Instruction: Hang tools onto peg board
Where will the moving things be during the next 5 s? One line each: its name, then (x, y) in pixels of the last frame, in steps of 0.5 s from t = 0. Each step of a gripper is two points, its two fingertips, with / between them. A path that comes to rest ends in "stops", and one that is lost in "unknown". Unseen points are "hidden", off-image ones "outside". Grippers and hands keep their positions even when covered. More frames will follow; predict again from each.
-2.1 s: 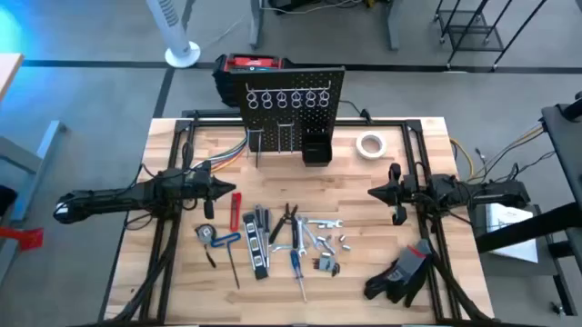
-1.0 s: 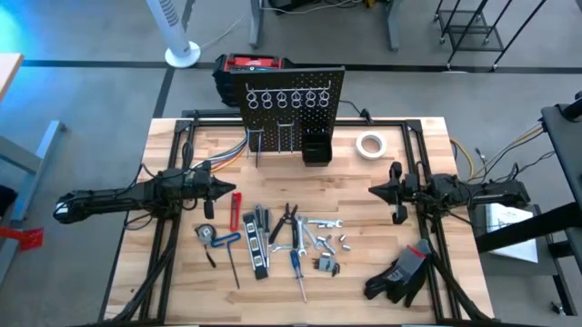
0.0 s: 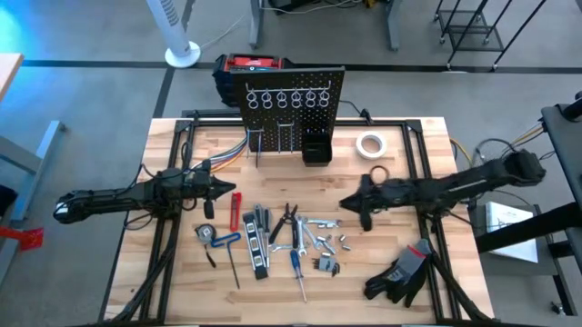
silver socket: (306, 220) (306, 220) (306, 220) (306, 221) (310, 230) (312, 234) stops
robot's left gripper: (236, 187)/(236, 187) (236, 183)/(236, 183) (236, 183)/(236, 183) (237, 181)/(237, 181) (238, 182)/(238, 182) (235, 169)/(235, 169) (233, 164)/(233, 164) (236, 165)/(236, 165) (243, 174)/(243, 174) (247, 175)/(247, 175) (254, 174)/(254, 174)
robot's right gripper: (338, 206)/(339, 203) (322, 218)/(323, 210) (329, 228)/(329, 220) (329, 225)/(329, 223) (327, 220)/(326, 214) (318, 207)/(322, 199) (335, 212)/(337, 202) (350, 245)/(351, 236) (346, 251)/(348, 242) (341, 252)/(343, 245) (339, 236)/(340, 234)

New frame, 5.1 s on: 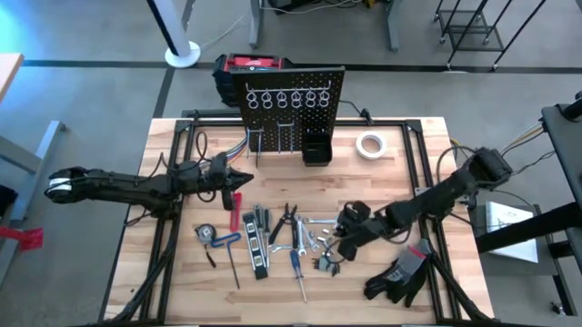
silver socket: (326, 231) (326, 231) (326, 231) hidden hidden (326, 231) hidden (319, 224) (319, 189) (322, 177) (323, 171)
robot's left gripper: (254, 177)/(254, 177) (256, 180)/(256, 180) (259, 183)/(259, 183) (262, 186)/(262, 186) (268, 191)/(268, 191) (280, 195)/(280, 195) (281, 199)/(281, 199) (274, 199)/(274, 199) (258, 195)/(258, 195) (249, 194)/(249, 194) (251, 194)/(251, 194)
robot's right gripper: (334, 232)/(335, 230) (319, 168)/(321, 166) (315, 153)/(318, 148) (310, 171)/(314, 162) (314, 225)/(314, 218) (324, 236)/(325, 230) (325, 234)/(326, 229) (324, 229)/(325, 227) (317, 191)/(317, 190) (322, 186)/(324, 182) (325, 184)/(333, 177)

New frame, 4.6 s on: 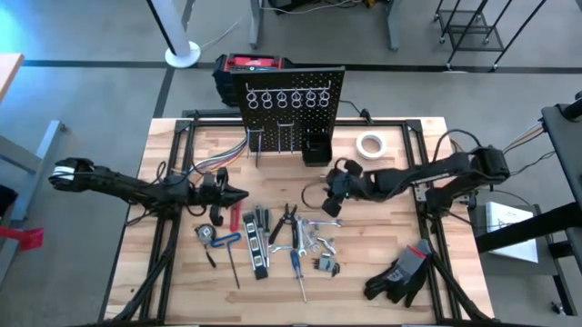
robot's right gripper: (323, 190)/(326, 185) (324, 181)/(332, 175) (315, 173)/(326, 168) (321, 170)/(329, 168) (334, 173)/(334, 173) (341, 173)/(347, 171) (322, 176)/(335, 169) (326, 169)/(333, 166) (327, 166)/(329, 164) (318, 184)/(320, 182) (321, 158)/(324, 155)

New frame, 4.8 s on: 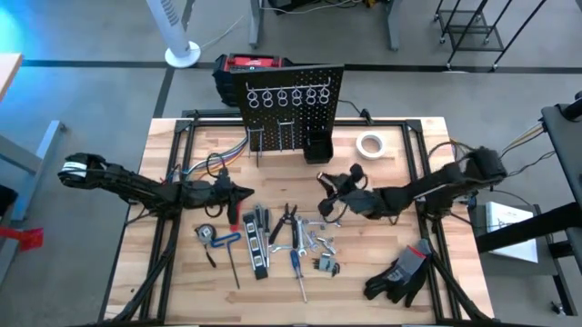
silver socket: (320, 175) (318, 158) (316, 142) (316, 141) (316, 141) (316, 141) (316, 141) (316, 141) hidden hidden hidden
robot's left gripper: (255, 192)/(255, 192) (257, 194)/(257, 194) (260, 200)/(260, 200) (268, 195)/(268, 195) (279, 201)/(279, 201) (275, 201)/(275, 201) (273, 199)/(273, 199) (273, 199)/(273, 199) (268, 200)/(268, 200) stops
robot's right gripper: (319, 176)/(321, 174) (320, 145)/(326, 140) (318, 166)/(328, 154) (325, 225)/(328, 212) (322, 236)/(322, 222) (320, 230)/(320, 224) (324, 231)/(324, 221) (325, 229)/(325, 225) (316, 223)/(316, 220) (310, 170)/(311, 167) (312, 152)/(317, 144)

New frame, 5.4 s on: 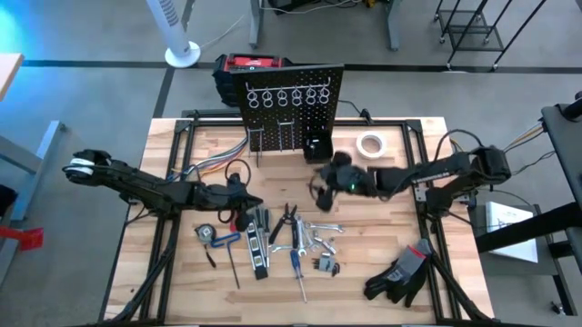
silver socket: (316, 233) (316, 233) (316, 233) (316, 232) (316, 228) (316, 223) (314, 204) hidden hidden hidden (315, 145)
robot's right gripper: (307, 185)/(312, 172) (312, 231)/(314, 218) (315, 238)/(317, 226) (314, 233)/(317, 223) (317, 227)/(319, 222) (318, 229)/(319, 226) (312, 204)/(314, 200) (314, 157)/(316, 154) (315, 146)/(320, 140) (312, 165)/(320, 153) (321, 219)/(324, 208)

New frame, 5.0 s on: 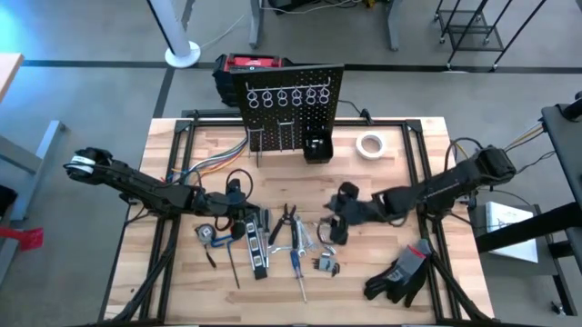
silver socket: (331, 240) (331, 240) (331, 240) (327, 232) (321, 220) (315, 202) (314, 160) hidden (321, 142) stops
robot's left gripper: (260, 210)/(260, 210) (260, 209)/(260, 209) (254, 206)/(254, 206) (256, 206)/(256, 206) (260, 209)/(260, 209) (271, 214)/(271, 214) (285, 206)/(285, 206) (292, 205)/(292, 205) (294, 208)/(294, 208) (298, 214)/(298, 214) (303, 221)/(303, 221)
robot's right gripper: (321, 219)/(324, 208) (334, 238)/(336, 227) (335, 243)/(337, 232) (331, 243)/(332, 235) (329, 238)/(330, 235) (312, 198)/(313, 196) (318, 153)/(320, 150) (316, 147)/(321, 139) (322, 194)/(324, 181) (328, 237)/(329, 226) (334, 240)/(336, 231)

